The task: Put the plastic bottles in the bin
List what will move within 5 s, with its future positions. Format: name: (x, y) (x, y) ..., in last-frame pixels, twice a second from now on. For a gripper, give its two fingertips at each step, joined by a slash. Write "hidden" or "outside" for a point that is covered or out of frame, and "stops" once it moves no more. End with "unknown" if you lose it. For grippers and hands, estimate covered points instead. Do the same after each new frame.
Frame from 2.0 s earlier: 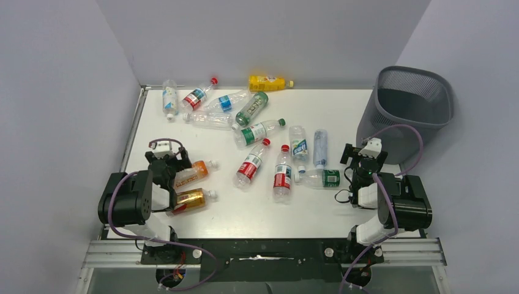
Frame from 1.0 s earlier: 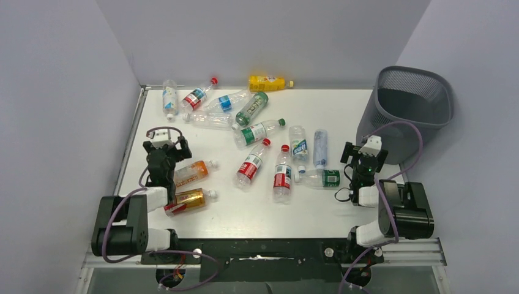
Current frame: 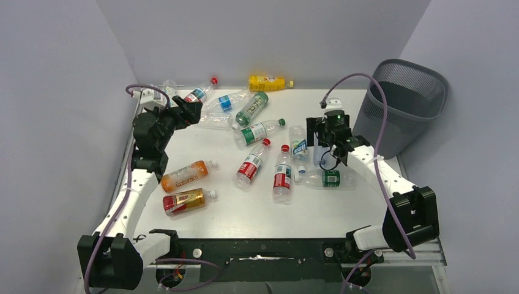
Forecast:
clear bluish bottle: (320, 149) (320, 149) (321, 146) (330, 118) (339, 91) (364, 74) (398, 89) hidden hidden hidden hidden
robot's left gripper: (182, 107)/(200, 102) (202, 125)/(213, 120) (204, 133)/(216, 127) (195, 135)/(211, 128) (194, 138)/(210, 131) (195, 139)/(211, 131) (198, 140)/(214, 134) (200, 141)/(216, 135) (200, 148)/(216, 142) (199, 153)/(215, 147) (216, 164)/(235, 162)
robot's right gripper: (312, 138)/(335, 136) (320, 145)/(342, 148) (313, 152)/(332, 154) (314, 154)/(324, 155) (321, 116)/(332, 116) (361, 69)/(374, 70) (393, 64)/(419, 73) (384, 83)/(412, 91) (363, 109)/(387, 117) (342, 140)/(363, 146) (321, 165)/(337, 169)

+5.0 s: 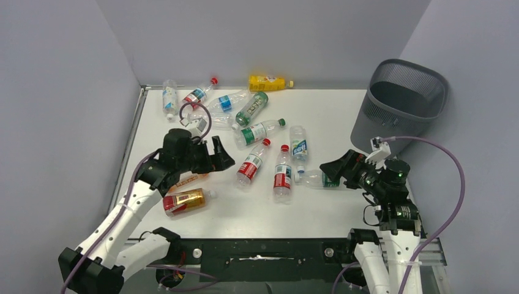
red-label bottle with red cap: (282, 175) (282, 175) (282, 175) (282, 175) (282, 175) (282, 175) (282, 175) (282, 175) (282, 175) (280, 173) (275, 159)
robot's left gripper: (215, 164)/(233, 161) (239, 169)/(261, 169) (237, 167)/(259, 165) (246, 174)/(268, 173) (240, 178)/(262, 177) (226, 174)/(247, 173) (227, 176)/(247, 176) (226, 180)/(247, 179) (228, 182)/(248, 181) stops
robot's right gripper: (322, 165)/(338, 169) (313, 171)/(329, 176) (302, 179)/(320, 182) (297, 183)/(318, 183) (274, 181)/(295, 181) (262, 175)/(283, 176) (265, 179)/(287, 180) (269, 184)/(290, 185) (272, 188)/(288, 188) (274, 192)/(287, 192) (266, 181)/(280, 179)

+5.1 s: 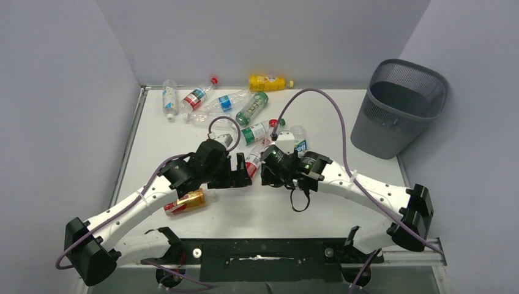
red-label bottle with red cap: (273, 153) (316, 99) (395, 58) (412, 63) (399, 76) (386, 84) (372, 86) (365, 107) (361, 128) stops
grey mesh bin: (399, 107) (399, 107) (399, 107) (399, 107) (398, 108) (394, 109) (384, 113) (379, 115) stops
robot's left gripper: (229, 184)/(250, 182) (233, 183)/(254, 182) (234, 184)/(256, 183) (235, 184)/(257, 183) (237, 184)/(257, 183) (237, 184)/(258, 183) (240, 186)/(260, 186) (241, 186)/(262, 187) (239, 178)/(261, 179) (234, 170)/(257, 172) (231, 168)/(253, 169)
robot's right gripper: (267, 176)/(282, 175) (290, 133)/(306, 134) (371, 82)/(388, 88) (395, 82)/(410, 89) (382, 91)/(396, 97) (370, 102)/(383, 108) (361, 103)/(373, 109) (356, 105)/(380, 113) (326, 101)/(355, 102) (263, 165)/(288, 154) (265, 174)/(288, 164)

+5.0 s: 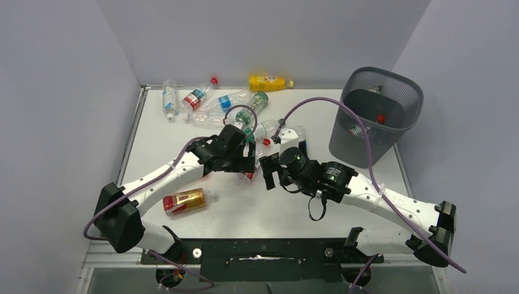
red-label bottle with red cap: (251, 164) (251, 164) (251, 164) (251, 164) (251, 164) (251, 163) (256, 159) (264, 155) (270, 158) (276, 158) (280, 157)
robot's left gripper: (230, 167)/(253, 168) (237, 165)/(259, 165) (237, 168)/(258, 168) (235, 167)/(256, 170) (232, 170)/(253, 174) (237, 180)/(251, 184) (242, 176)/(254, 178) (248, 184)/(259, 187) (257, 182)/(267, 185) (262, 181)/(272, 185) (265, 183)/(276, 188)
robot's right gripper: (266, 174)/(289, 164) (268, 173)/(290, 165) (275, 178)/(298, 175) (270, 180)/(292, 178) (269, 180)/(292, 178) (270, 180)/(292, 179) (271, 177)/(293, 177) (272, 154)/(290, 156) (268, 151)/(285, 154) (266, 153)/(281, 158) (268, 154)/(277, 157)

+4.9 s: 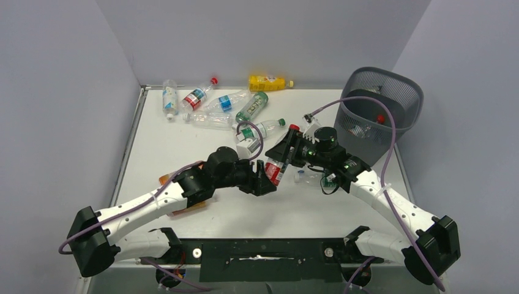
red-label bottle with red cap: (279, 158) (286, 152) (342, 99) (383, 86) (376, 99) (357, 117) stops
green-label bottle with white cap: (326, 179) (326, 179) (326, 179) (326, 179) (326, 179) (326, 179) (326, 179) (326, 179) (325, 179) (316, 171) (303, 161)
robot's left gripper: (265, 183)/(275, 187) (264, 176)/(279, 182) (259, 172)/(275, 179) (260, 173)/(276, 180) (272, 170)/(289, 178) (296, 156)/(311, 169) (308, 167)/(318, 185) (312, 165)/(320, 185) (313, 175)/(316, 182) (299, 171)/(304, 179) (285, 162)/(292, 167)
robot's right gripper: (268, 154)/(277, 157) (275, 147)/(286, 150) (331, 89)/(344, 92) (383, 74)/(395, 81) (383, 69)/(404, 81) (375, 81)/(396, 93) (355, 92)/(376, 101) (354, 96)/(375, 106) (351, 104)/(372, 113) (351, 106)/(372, 115) (337, 116)/(354, 126)

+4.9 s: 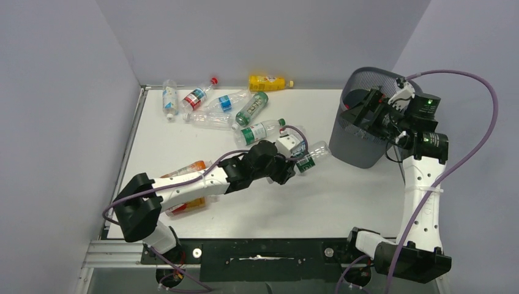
green-label bottle with white cap: (302, 164) (306, 149) (305, 146) (304, 144) (307, 142) (320, 124) (361, 98) (389, 93) hidden hidden hidden
robot's left gripper: (287, 165)/(293, 171) (291, 155)/(297, 160) (291, 154)/(297, 159) (289, 152)/(295, 156) (293, 151)/(300, 156) (289, 147)/(301, 156) (283, 144)/(296, 153) (280, 146)/(294, 155) (284, 146)/(300, 154) (284, 148)/(303, 151) (289, 149)/(308, 151)
robot's right gripper: (341, 114)/(359, 124) (319, 118)/(334, 126) (312, 119)/(329, 126) (310, 122)/(327, 130) (308, 126)/(318, 131) (317, 112)/(330, 117) (374, 71)/(390, 78) (405, 66)/(423, 76) (400, 68)/(427, 83) (381, 82)/(407, 95) (366, 98)/(391, 109)

